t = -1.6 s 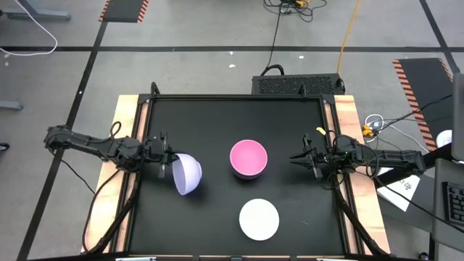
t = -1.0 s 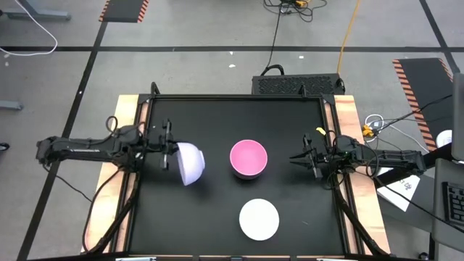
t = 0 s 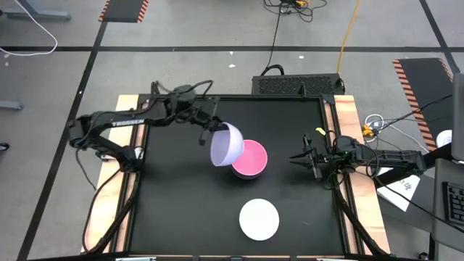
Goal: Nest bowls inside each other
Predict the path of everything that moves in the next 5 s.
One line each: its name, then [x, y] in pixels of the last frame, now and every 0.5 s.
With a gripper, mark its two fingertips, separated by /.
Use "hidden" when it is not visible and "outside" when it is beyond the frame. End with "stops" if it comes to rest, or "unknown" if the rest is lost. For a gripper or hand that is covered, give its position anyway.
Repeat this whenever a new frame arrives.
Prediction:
lavender bowl: [227, 144] [238, 144] [245, 147] [241, 150] [239, 155] [241, 157] [241, 158] [237, 161] [236, 162] [233, 164] [232, 164]
pink bowl: [249, 159] [249, 159] [248, 159] [245, 159] [242, 160] [244, 162] [243, 162] [238, 164] [236, 165] [234, 167] [233, 167]
left gripper: [229, 125]/[228, 128] [245, 127]/[243, 131] [254, 132]/[252, 136] [248, 135]/[246, 138] [245, 139]/[243, 143] [248, 141]/[246, 144] [247, 142]/[245, 146] [240, 145]/[239, 148] [239, 145]/[237, 149] stops

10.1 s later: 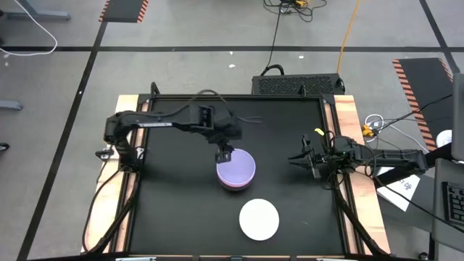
left gripper: [234, 145]/[231, 152] [222, 143]/[220, 148] [211, 141]/[210, 144] [197, 140]/[196, 142] [189, 141]/[188, 143] [189, 145]/[188, 147] [185, 146]/[185, 148] [181, 147]/[181, 150] [181, 147]/[181, 152] stops
right gripper: [288, 158]/[289, 163] [288, 158]/[289, 163] [288, 159]/[289, 163] [288, 159]/[289, 163] [288, 159]/[289, 163] [288, 159]/[289, 163] [288, 158]/[289, 163] [289, 159]/[290, 163] [291, 160]/[293, 164] [290, 154]/[294, 164] [284, 163]/[288, 175]

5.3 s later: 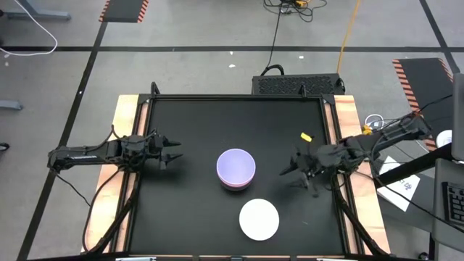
right gripper: [279, 175]/[288, 186] [276, 186]/[284, 195] [275, 191]/[282, 201] [271, 197]/[275, 207] [268, 199]/[272, 210] [266, 199]/[270, 211] [264, 199]/[269, 211] [260, 199]/[265, 211] [258, 201]/[262, 211] [260, 204]/[262, 209] [261, 204]/[262, 209]

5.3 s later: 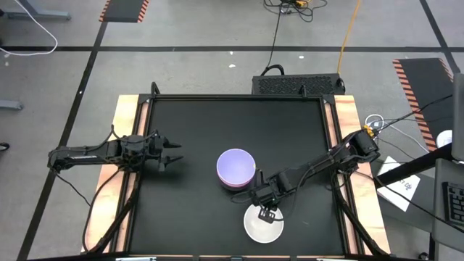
white bowl: [264, 222] [264, 219] [266, 214] [271, 206] [278, 199] [287, 195] [289, 194] [287, 190] [283, 183] [281, 175] [276, 167]
right gripper: [261, 204]/[262, 208] [262, 200]/[264, 204] [265, 194]/[267, 198] [269, 184]/[270, 189] [278, 178]/[280, 183] [289, 175]/[291, 179] [293, 173]/[295, 177] [291, 169]/[293, 172] [286, 161]/[288, 165] [284, 155]/[286, 158] [280, 148]/[281, 151]

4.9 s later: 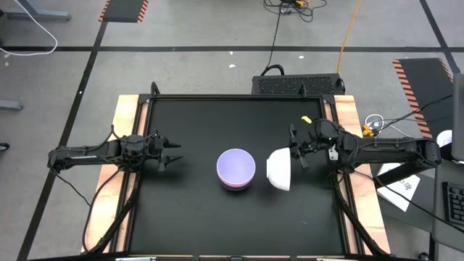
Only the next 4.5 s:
white bowl: [279, 169] [266, 161] [254, 150] [249, 144] [244, 146] [241, 150] [239, 159] [239, 159] [240, 162] [241, 166]
right gripper: [283, 149]/[284, 153] [269, 142]/[270, 145] [255, 132]/[256, 135] [244, 126]/[246, 130] [237, 131]/[239, 136] [236, 134]/[239, 138] [238, 141]/[239, 145] [238, 141]/[239, 146] [239, 144]/[240, 148] [239, 147]/[241, 152]

